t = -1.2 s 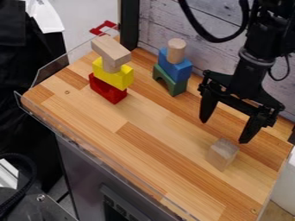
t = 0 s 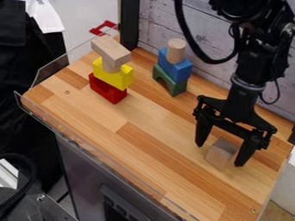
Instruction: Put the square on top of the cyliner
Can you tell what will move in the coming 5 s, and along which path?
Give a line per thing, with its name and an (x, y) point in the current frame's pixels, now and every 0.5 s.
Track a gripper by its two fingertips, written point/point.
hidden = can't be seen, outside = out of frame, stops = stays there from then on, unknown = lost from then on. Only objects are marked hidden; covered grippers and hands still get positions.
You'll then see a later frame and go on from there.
wooden cube: (222, 155) (223, 146) (229, 104) (213, 21) (188, 16) (179, 24) (177, 28) (178, 30) (177, 31) (175, 33) (176, 35)
black robot gripper: (199, 146)/(238, 165) (204, 144)/(235, 159) (212, 104)/(239, 116) (196, 22)/(225, 30) (173, 16)/(200, 24) (165, 24)/(191, 31) (163, 28)/(188, 34) (164, 30)/(188, 36) (163, 32)/(188, 37) (158, 33)/(188, 39) (159, 27)/(198, 36)

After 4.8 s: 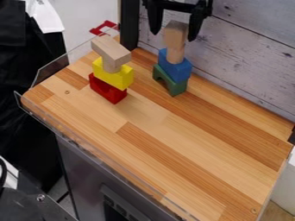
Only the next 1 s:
black robot gripper: (155, 34)/(190, 41) (166, 17)/(208, 29) (191, 58)/(237, 78)

